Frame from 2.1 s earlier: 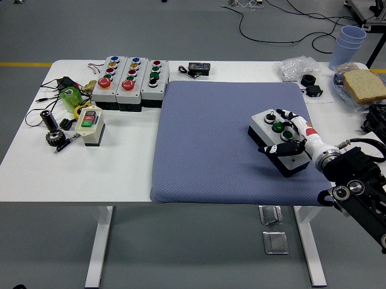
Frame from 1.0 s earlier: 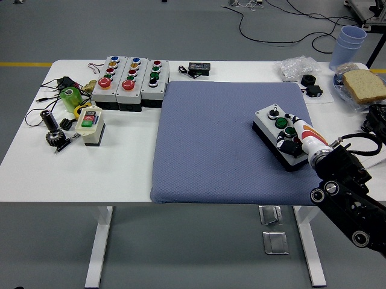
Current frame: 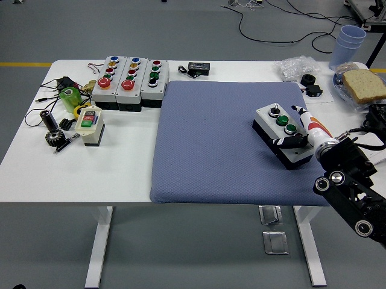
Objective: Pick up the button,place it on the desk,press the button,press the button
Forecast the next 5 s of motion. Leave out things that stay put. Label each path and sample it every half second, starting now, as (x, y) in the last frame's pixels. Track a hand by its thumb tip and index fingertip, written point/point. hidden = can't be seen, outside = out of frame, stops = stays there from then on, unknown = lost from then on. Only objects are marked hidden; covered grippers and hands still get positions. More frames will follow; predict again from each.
grey four-button control box: (284, 136) (284, 136) (288, 134) (271, 140) (240, 153) (236, 159) (239, 159) stops
white and black robot hand: (274, 142)/(293, 107) (270, 148)/(294, 115) (280, 147)/(299, 116) (271, 154)/(278, 122) (246, 169)/(238, 133) (244, 175)/(232, 139) (246, 173)/(232, 133) (259, 151)/(247, 101) (263, 153)/(266, 125) (259, 161)/(266, 139) (257, 169)/(264, 147)

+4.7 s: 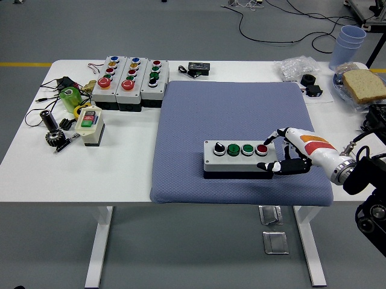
white and black robot hand: (258, 165)/(265, 143) (256, 172)/(264, 149) (247, 167)/(255, 145) (240, 164)/(247, 144) (239, 169)/(246, 148) (240, 160)/(247, 131) (239, 158)/(240, 112) (238, 177)/(232, 126) (237, 166)/(234, 114) (252, 131)/(255, 93) (283, 99)/(285, 79)

